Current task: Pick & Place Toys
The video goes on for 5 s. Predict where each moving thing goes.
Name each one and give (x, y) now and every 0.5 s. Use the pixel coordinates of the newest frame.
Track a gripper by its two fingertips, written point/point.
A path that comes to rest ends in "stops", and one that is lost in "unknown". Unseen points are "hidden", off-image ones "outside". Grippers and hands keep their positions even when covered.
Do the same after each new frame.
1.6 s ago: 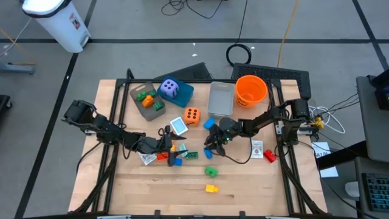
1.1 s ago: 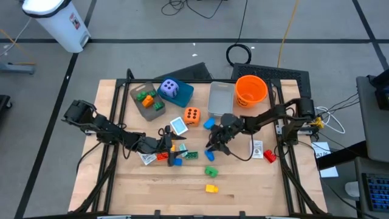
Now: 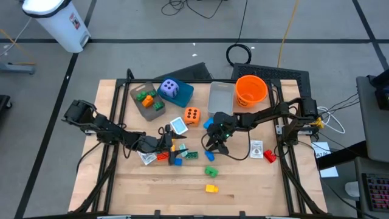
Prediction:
blue toy block: (209, 155) (210, 156) (210, 157) (211, 158) (209, 154) (205, 147) (200, 139) (197, 136) stops
robot's left gripper: (187, 138)/(188, 149) (187, 138)/(189, 149) (187, 138)/(189, 149) (187, 138)/(189, 149) (187, 138)/(189, 149) (187, 138)/(189, 149) (191, 136)/(192, 148) (200, 132)/(200, 143) (198, 128)/(199, 138) stops
robot's right gripper: (207, 151)/(206, 147) (207, 152)/(205, 148) (208, 154)/(207, 150) (211, 156)/(210, 152) (211, 157)/(211, 156) (210, 154)/(209, 154) (205, 143)/(205, 143) (201, 138)/(201, 138) (200, 137)/(200, 137) stops

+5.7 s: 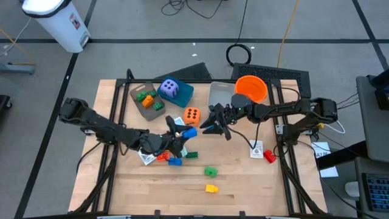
blue toy block: (190, 133) (162, 113) (151, 97) (151, 100) hidden hidden hidden hidden (151, 109) hidden (151, 109)
robot's left gripper: (192, 126)/(194, 133) (163, 107)/(166, 114) (148, 96)/(151, 102) (148, 99)/(151, 105) (147, 104)/(150, 109) (147, 105)/(150, 110) (148, 106)/(150, 109) (147, 100)/(151, 107) (178, 91)/(180, 99) (191, 120)/(190, 131) (191, 130)/(190, 142)
robot's right gripper: (203, 133)/(200, 128) (204, 139)/(202, 134) (204, 145)/(202, 139) (207, 150)/(206, 145) stops

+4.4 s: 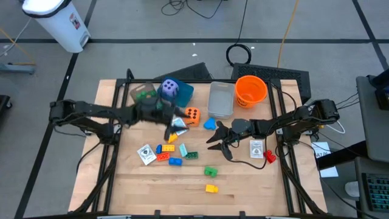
robot's left gripper: (191, 118)/(190, 128) (191, 129)/(190, 140) (189, 140)/(186, 152) (187, 135)/(186, 148) (189, 127)/(188, 140) (179, 158)/(176, 172) (177, 156)/(177, 168) (183, 162)/(182, 174) (185, 151)/(185, 163) (189, 141)/(188, 152) (178, 152)/(177, 162)
robot's right gripper: (207, 148)/(206, 143) (207, 148)/(206, 143) (207, 148)/(206, 143) (207, 148)/(206, 143) (207, 148)/(206, 143) (207, 148)/(206, 143) (207, 148)/(206, 143) (206, 148)/(205, 142) (206, 147)/(205, 142) (207, 155)/(205, 149) (210, 163)/(207, 157)

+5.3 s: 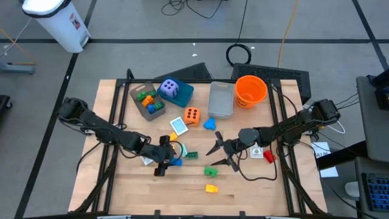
blue toy block: (176, 162) (176, 162) (176, 162) (176, 161) (173, 155) (162, 122) (153, 102) (149, 103) stops
robot's left gripper: (177, 155)/(175, 165) (179, 155)/(178, 165) (178, 156)/(176, 166) (177, 158)/(177, 163) (174, 151)/(173, 157) (159, 113)/(161, 118) (149, 96)/(152, 101) (143, 100)/(147, 103) (146, 100)/(150, 103) (153, 96)/(158, 100) (175, 113)/(176, 119)

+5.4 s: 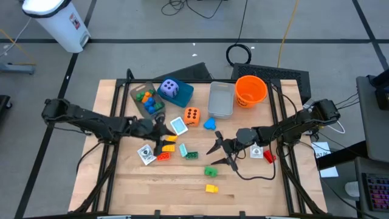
robot's left gripper: (176, 135)/(176, 142) (181, 142)/(181, 149) (183, 150)/(182, 157) (183, 150)/(180, 157) (183, 149)/(180, 158) (184, 146)/(180, 156) (188, 147)/(184, 157) (189, 145)/(185, 153) (188, 147)/(187, 150) stops

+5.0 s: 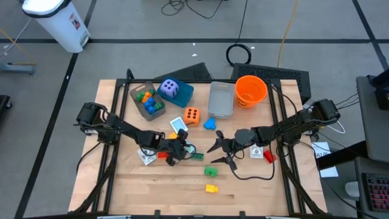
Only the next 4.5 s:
mint green toy block: (189, 148) (188, 148) hidden (187, 148) (184, 141) (178, 122) (165, 104) (158, 98) (155, 100) (154, 101)
robot's left gripper: (190, 146)/(188, 151) (192, 143)/(189, 152) (192, 146)/(189, 153) (189, 144)/(186, 152) (188, 139)/(187, 144) (184, 119)/(183, 125) (165, 94)/(167, 100) (156, 96)/(159, 100) (155, 99)/(158, 103) (156, 99)/(159, 104)

